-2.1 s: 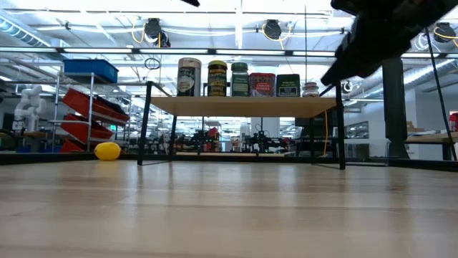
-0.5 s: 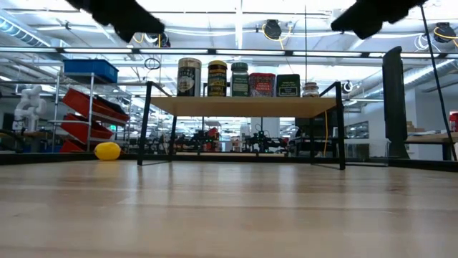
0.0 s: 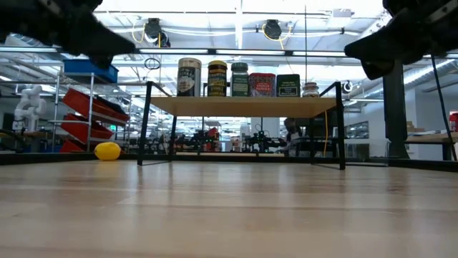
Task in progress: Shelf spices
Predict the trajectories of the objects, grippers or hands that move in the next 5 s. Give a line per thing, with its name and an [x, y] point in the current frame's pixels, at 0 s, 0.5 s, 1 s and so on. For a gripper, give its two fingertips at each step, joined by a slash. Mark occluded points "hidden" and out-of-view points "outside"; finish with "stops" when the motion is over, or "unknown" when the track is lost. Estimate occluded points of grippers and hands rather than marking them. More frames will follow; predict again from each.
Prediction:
robot's left gripper: [137, 46]/[136, 46] [128, 64]/[127, 64] [122, 71]/[121, 71] [128, 82]/[128, 82] [121, 78]/[121, 78] [116, 75]/[116, 75] [113, 70]/[113, 70] stops
robot's right gripper: [345, 50]/[345, 50] [358, 53]/[358, 53] [361, 75]/[361, 75] [364, 81]/[364, 81] [365, 86]/[365, 86] [363, 79]/[363, 79] [361, 81]/[361, 81] [364, 76]/[364, 76] [372, 56]/[372, 56] [368, 63]/[368, 63] [369, 61]/[369, 61]

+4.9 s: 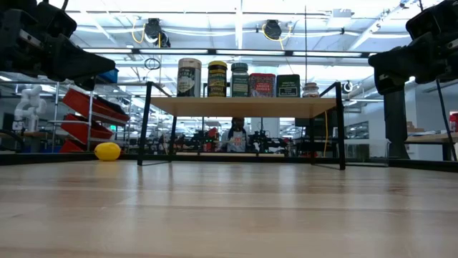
robot's left gripper: [113, 67]/[113, 67] [115, 68]/[115, 68] [112, 63]/[112, 63] [111, 53]/[111, 53] [111, 59]/[109, 58] stops

